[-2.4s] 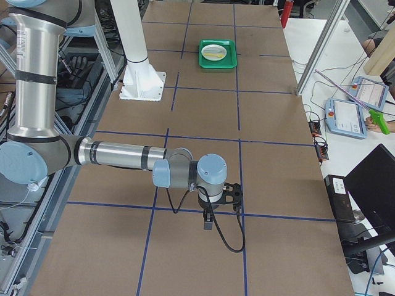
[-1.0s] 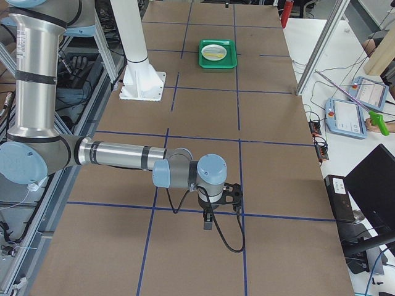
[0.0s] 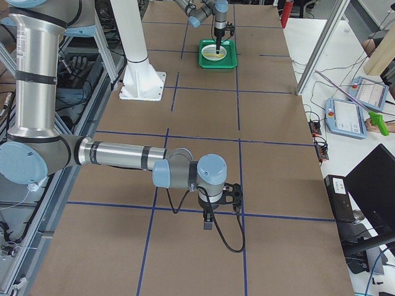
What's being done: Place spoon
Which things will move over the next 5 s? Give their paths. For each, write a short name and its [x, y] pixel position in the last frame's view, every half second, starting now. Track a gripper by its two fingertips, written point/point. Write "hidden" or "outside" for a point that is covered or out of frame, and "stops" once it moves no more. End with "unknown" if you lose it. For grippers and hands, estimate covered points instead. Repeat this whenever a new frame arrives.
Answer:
yellow plastic spoon: [214, 57] [214, 57] [214, 57] [214, 57] [214, 57] [214, 56] [214, 55] [216, 51] [218, 46] [219, 45] [217, 54]

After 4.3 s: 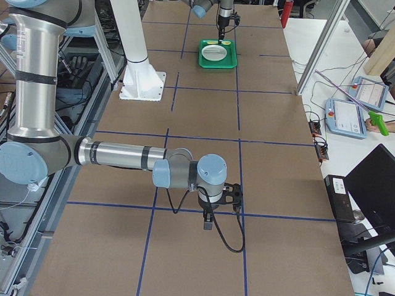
yellow plastic spoon: [219, 43] [218, 51] [216, 60] [215, 63] stops
right gripper: [220, 44]/[220, 43] [218, 52]/[218, 51] [217, 61]/[217, 60] [215, 64]/[215, 62] [216, 62]/[216, 60] [221, 56]/[221, 53] [225, 45]/[225, 43] [232, 28]/[232, 26] outside outside outside

